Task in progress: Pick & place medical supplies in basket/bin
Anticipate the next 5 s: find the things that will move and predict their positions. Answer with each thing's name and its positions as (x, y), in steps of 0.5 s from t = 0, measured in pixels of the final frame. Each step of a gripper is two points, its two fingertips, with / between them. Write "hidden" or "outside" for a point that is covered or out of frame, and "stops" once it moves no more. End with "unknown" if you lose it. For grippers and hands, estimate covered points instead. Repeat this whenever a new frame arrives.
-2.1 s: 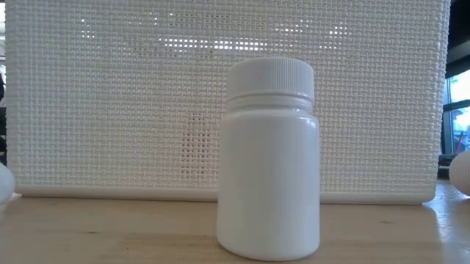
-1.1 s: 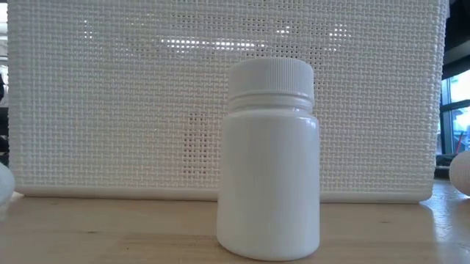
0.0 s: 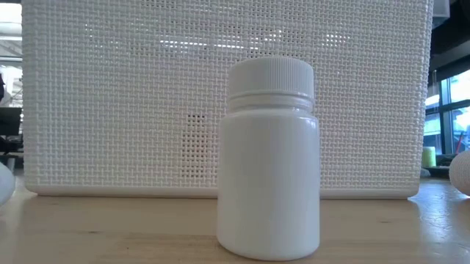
white woven plastic basket: (225, 96) (225, 96) (225, 96) (225, 96) (225, 96) (225, 96) (225, 96) (243, 96) (248, 96) stops

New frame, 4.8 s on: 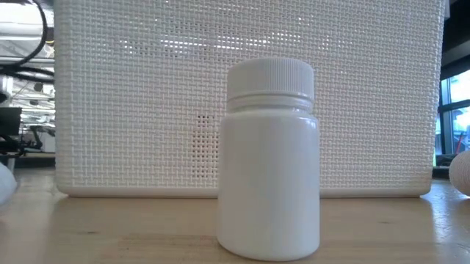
left gripper: outside outside outside outside outside outside (187, 92)/(209, 92) (176, 132)/(202, 132) (176, 132)/(209, 132) outside outside

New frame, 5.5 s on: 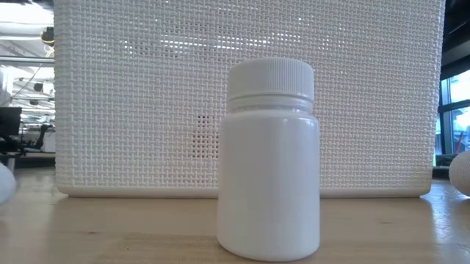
white gauze roll: (2, 184) (2, 184) (2, 184) (9, 182) (7, 175) hidden hidden hidden hidden hidden hidden
left gripper: outside outside outside outside outside outside outside outside (173, 121)/(198, 121) (162, 143)/(191, 143) outside

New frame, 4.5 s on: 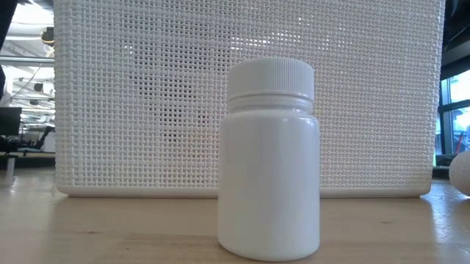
white woven plastic basket: (248, 96) (248, 96) (248, 96) (248, 96) (248, 96) (248, 96) (248, 96) (253, 98) (257, 99) (265, 101) (267, 102)

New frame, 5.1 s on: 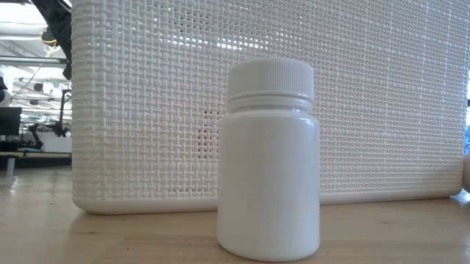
white woven plastic basket: (267, 102) (267, 105) (268, 108) (269, 109) (270, 110) (270, 110) (270, 110) (262, 111) (230, 115) stops
white pill bottle: (269, 161) (272, 161) (276, 161) (286, 162) (289, 162) (289, 162) (289, 162) (290, 162) (292, 163) (297, 163) (301, 164)

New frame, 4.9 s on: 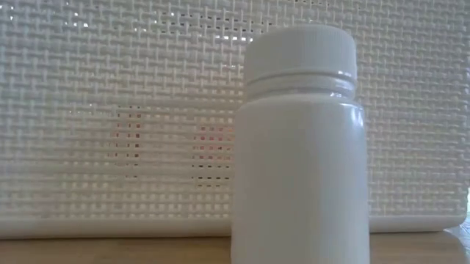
white pill bottle: (300, 164) (301, 164) (302, 164) (304, 164) (307, 164) (311, 165) stops

